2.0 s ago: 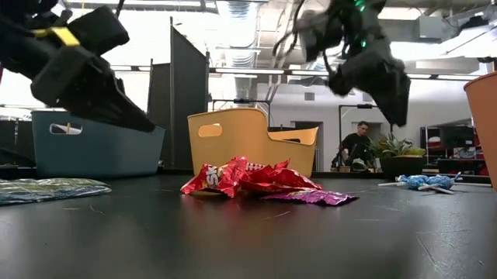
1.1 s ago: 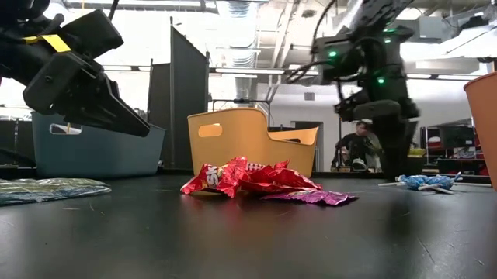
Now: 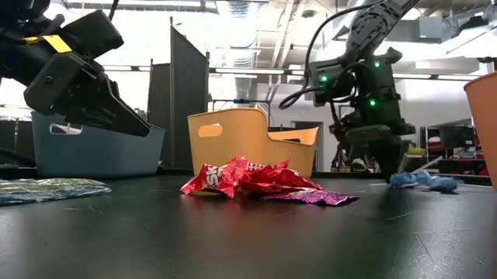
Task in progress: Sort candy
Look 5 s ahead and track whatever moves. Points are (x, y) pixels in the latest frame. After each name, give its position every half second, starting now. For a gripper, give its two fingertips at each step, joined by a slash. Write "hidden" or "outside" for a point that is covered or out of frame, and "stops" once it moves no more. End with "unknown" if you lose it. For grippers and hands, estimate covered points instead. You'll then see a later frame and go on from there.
blue lollipop: (407, 179) (391, 183) (391, 183) (391, 183) (391, 183) (391, 183) (391, 183) (391, 183) (390, 183) (385, 184) hidden
blue lollipop: (395, 181) (377, 181) stops
blue lollipop: (408, 179) (391, 181) stops
robot's right gripper: (393, 184)/(395, 183) (368, 176)/(371, 175) (360, 176)/(368, 174) (351, 167)/(361, 164) (375, 163)/(392, 158) (356, 160)/(377, 159) (357, 161)/(379, 160) (367, 170)/(386, 167) (368, 178)/(387, 174) (378, 191)/(385, 189) (358, 172)/(358, 172)

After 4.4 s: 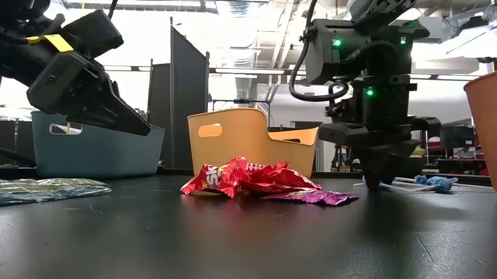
red Skittles packet: (214, 178) (214, 178) (214, 178) (214, 178) (214, 178) (214, 178) (214, 178) (217, 177) (223, 173) (229, 146) (236, 62)
blue lollipop: (435, 185) (445, 185) (455, 185) (461, 185) stops
robot's left gripper: (149, 127)/(149, 131) (149, 127)/(149, 131) (149, 127)/(150, 130) (150, 126)/(150, 129) (152, 125)/(153, 128) (164, 128)/(168, 131) (192, 130)/(179, 128) (207, 154)/(191, 152) (220, 185)/(213, 188) (228, 171)/(227, 171) (233, 68)/(234, 68)
robot's right gripper: (377, 193)/(389, 189) (365, 181)/(365, 181) (353, 99)/(353, 99) outside outside outside outside (333, 7)/outside (335, 10)/(348, 0) stops

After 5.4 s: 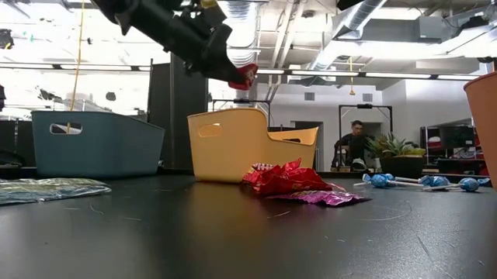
red Skittles packet: (243, 77) (241, 106) hidden hidden hidden hidden hidden hidden hidden hidden hidden
long green candy packet: (43, 184) (43, 184) (43, 184) (43, 184) (43, 184) (43, 184) (43, 184) (33, 159) (73, 71) (113, 81) hidden
robot's left gripper: (240, 81)/(240, 81) (236, 90)/(242, 87) (243, 67)/(244, 54) (153, 122)/(148, 118) (5, 144)/outside (21, 155)/outside (2, 191)/outside outside (93, 66)/(93, 66) (107, 89)/(107, 89) (112, 107)/(120, 115)

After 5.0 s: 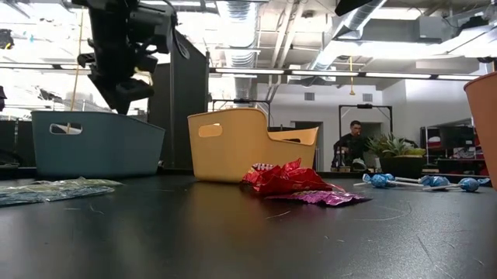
blue lollipop: (377, 181) (377, 181) (377, 181) (377, 181) (378, 181) (382, 173) (386, 153) (382, 108) (470, 48) hidden hidden
blue lollipop: (388, 181) (388, 181) (388, 181) (388, 181) (389, 181) (392, 177) (399, 168) (351, 176) (342, 182) stops
robot's left gripper: (112, 107)/(120, 115) (158, 78)/(169, 82) (168, 54)/(161, 45) (147, 45)/(125, 31) (143, 53)/(123, 43) (143, 53)/(123, 43) (144, 54)/(124, 44) (149, 58)/(133, 48) (149, 58)/(133, 48) (151, 66)/(136, 59) (151, 70)/(138, 64)
robot's right gripper: (335, 14)/(348, 2) (332, 17)/(346, 6) (333, 96)/(332, 91) (383, 151)/(376, 147) (378, 175)/(379, 172) (374, 192)/(376, 187) (382, 165)/(382, 165) (365, 104)/(365, 104) (433, 44)/(433, 45) outside (435, 32)/(429, 62)

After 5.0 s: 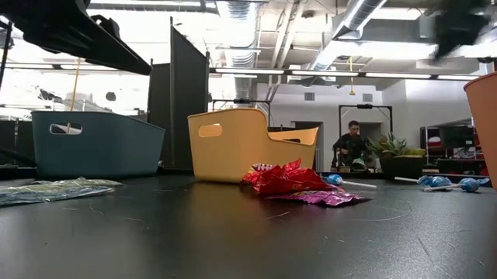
red Skittles packet: (262, 174) (262, 174) (259, 174) (257, 163) (259, 115) (261, 68) hidden hidden hidden hidden hidden
blue lollipop: (342, 181) (342, 181) (342, 181) (342, 181) (342, 181) (342, 181) (342, 181) (342, 181) (344, 182) (346, 173) (346, 79)
robot's left gripper: (151, 70)/(138, 64) (154, 73)/(145, 67) (154, 73)/(144, 67) (154, 74)/(144, 69) (153, 76)/(143, 71) (153, 76)/(143, 71) (154, 76)/(144, 71) (154, 77)/(145, 72) (157, 78)/(150, 72) stops
robot's right gripper: (435, 32)/(429, 62) (294, 99)/(302, 107) (258, 168)/(271, 170) (259, 160)/(260, 160) (262, 16)/(262, 17) (265, 49)/(265, 49) (249, 71)/(265, 78) (312, 109)/(325, 112) (325, 176)/(337, 170) (335, 182)/(337, 181) (332, 81)/(332, 83)

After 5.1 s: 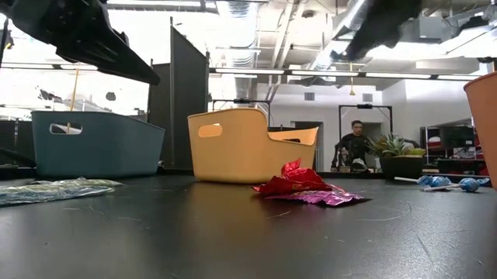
long green candy packet: (8, 188) (8, 188) (8, 188) (8, 188) (8, 188) (8, 188) (7, 188) (15, 157) (93, 70) hidden hidden
robot's left gripper: (159, 80)/(154, 76) (163, 84)/(162, 79) (171, 83)/(173, 76) (170, 84)/(172, 76) (105, 152)/(110, 144) outside outside outside (126, 44)/(126, 44) (103, 80)/(110, 85) (123, 98)/(134, 102)
robot's right gripper: (347, 53)/(346, 56) outside outside (459, 39)/(449, 56) outside/(328, 9) (315, 28)/(320, 34) stops

